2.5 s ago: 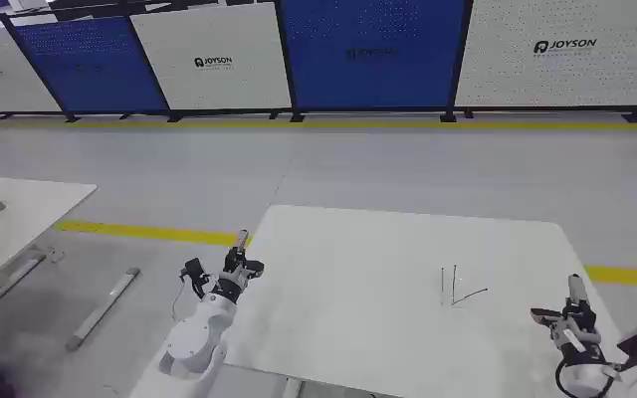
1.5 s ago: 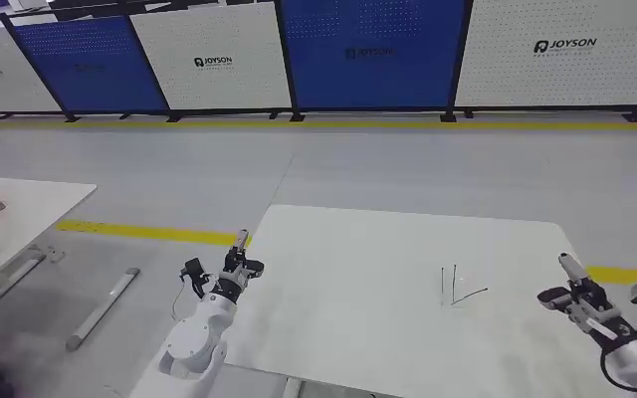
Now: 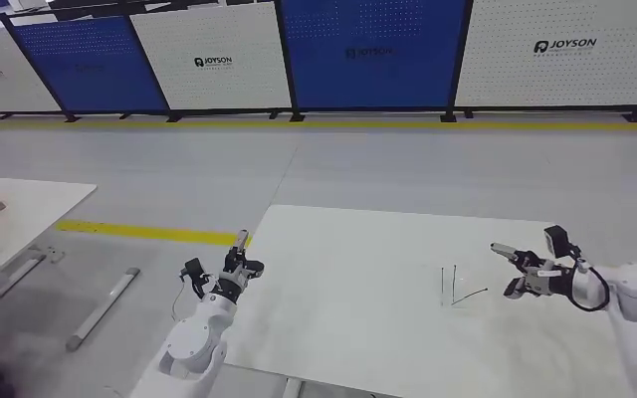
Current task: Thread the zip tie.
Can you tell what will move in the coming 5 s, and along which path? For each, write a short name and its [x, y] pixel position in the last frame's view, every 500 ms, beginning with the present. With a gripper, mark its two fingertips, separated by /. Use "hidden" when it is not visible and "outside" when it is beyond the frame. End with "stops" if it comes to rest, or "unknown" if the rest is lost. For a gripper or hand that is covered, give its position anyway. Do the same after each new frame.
robot's right gripper: [492, 244]/[505, 289] [497, 268]/[519, 297] [497, 267]/[519, 297] [483, 280]/[503, 302] [477, 276]/[498, 301] [479, 263]/[495, 289] [483, 255]/[501, 287] [473, 267]/[495, 293] [470, 270]/[494, 292] [470, 274]/[493, 296] [472, 280]/[484, 292]

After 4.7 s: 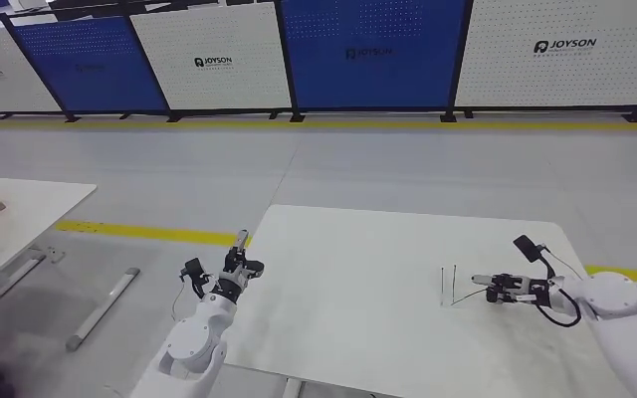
black zip tie: [470, 296] [469, 295] [469, 295] [473, 294] [480, 292] [453, 290] [418, 274] [409, 274] [409, 274] [406, 270] [400, 266]
robot's left gripper: [255, 261]/[243, 228] [255, 261]/[243, 228] [255, 261]/[243, 228] [255, 261]/[243, 228] [255, 261]/[243, 228] [255, 261]/[243, 228] [255, 261]/[243, 228] [266, 258]/[256, 227] [316, 275]/[324, 247] [318, 276]/[327, 247] [348, 302]/[356, 274]
robot's right gripper: [471, 277]/[488, 293] [474, 282]/[484, 292] [477, 285]/[480, 288] [480, 281]/[480, 282] [491, 278]/[491, 278] [465, 277]/[465, 277] [422, 263]/[422, 264] [422, 263]/[422, 264] [422, 263]/[422, 264] [422, 262]/[421, 262] [412, 259]/[412, 259]

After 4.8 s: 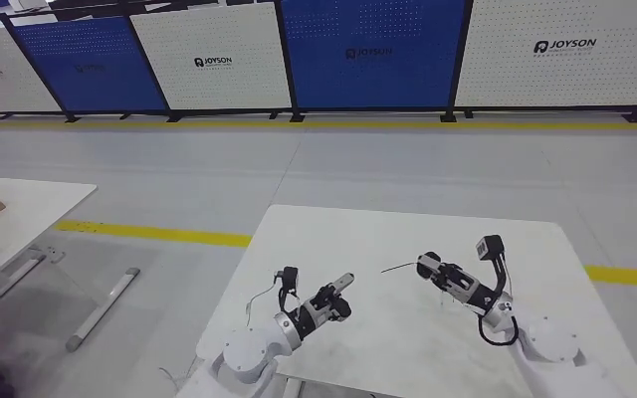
black zip tie: [402, 266] [397, 268] [386, 270] [382, 271] [380, 272] [380, 272] [380, 271] [380, 271] [380, 270] [380, 270] [371, 269]
robot's left gripper: [345, 301]/[351, 272] [349, 302]/[357, 275] [366, 289]/[368, 251] [370, 281]/[366, 241] [372, 275]/[367, 236] [373, 276]/[371, 239] [372, 276]/[373, 244] [378, 266]/[379, 257] [380, 265]/[380, 264] [380, 264]/[380, 264] [372, 261]/[372, 261]
robot's right gripper: [417, 257]/[417, 258] [411, 260]/[411, 260] [399, 261]/[399, 262] [394, 263]/[394, 263] [394, 264]/[394, 264] [394, 264]/[394, 264] [394, 264]/[394, 264] [394, 264]/[394, 264] [394, 264]/[394, 264] [393, 264]/[393, 265] [418, 256]/[409, 274]

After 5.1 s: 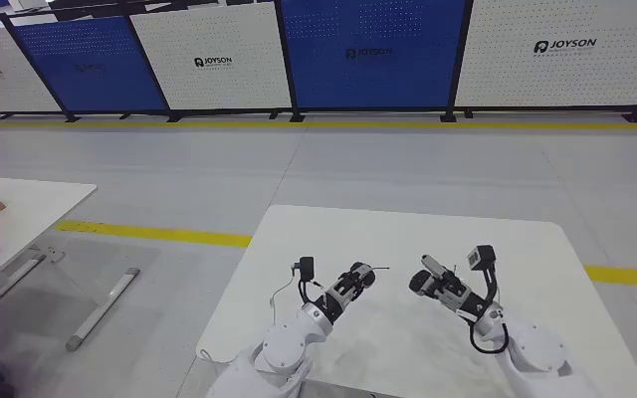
black zip tie: [369, 269] [370, 269] [371, 270] [371, 271] [356, 252] [347, 244] [323, 234] [309, 231] [324, 243] [359, 264] [368, 271]
robot's left gripper: [370, 263]/[370, 263] [371, 265]/[371, 265] [366, 272]/[366, 272] [373, 264]/[373, 264] [354, 243]/[353, 243] [348, 234]/[347, 234] [324, 226]/[324, 225] [309, 218]/[308, 217] [341, 235]/[340, 235] [369, 262]/[369, 262] [372, 266]/[371, 266]

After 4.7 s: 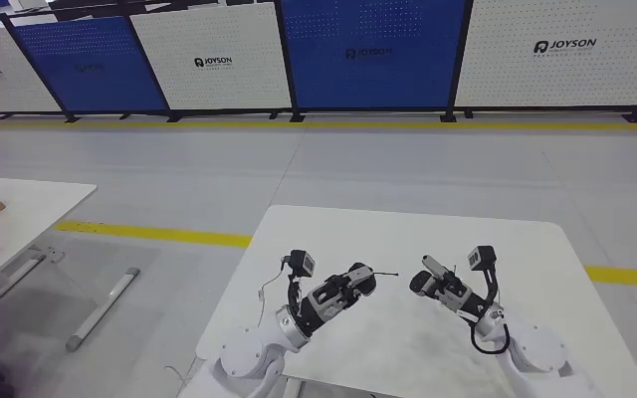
black zip tie: [372, 273] [365, 270] [358, 268] [351, 266] [357, 269] [363, 272] [368, 279] [372, 289] [376, 299] stops
robot's left gripper: [372, 266]/[372, 266] [374, 271]/[374, 271] [349, 256]/[348, 256] [352, 258]/[352, 258] [368, 263]/[368, 263] [367, 264]/[367, 264] [371, 273]/[371, 273] [380, 287]/[380, 287] [380, 296]/[380, 296] stops
robot's right gripper: [424, 258]/[411, 278] [424, 258]/[411, 278] [424, 258]/[411, 278] [424, 258]/[411, 278] [424, 258]/[411, 278] [424, 258]/[411, 278] [424, 258]/[411, 278] [424, 258]/[411, 278] [424, 257]/[411, 278] [431, 259]/[451, 271] [426, 256]/[458, 268]

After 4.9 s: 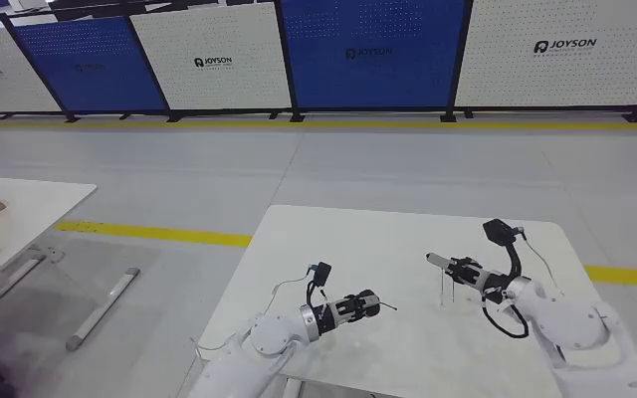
robot's right gripper: [426, 256]/[458, 268] [425, 267]/[469, 268] [424, 269]/[473, 272] [432, 269]/[485, 272] [431, 274]/[483, 273] [430, 281]/[481, 278] [428, 282]/[477, 278] [431, 277]/[476, 279] [441, 282]/[468, 286] stops

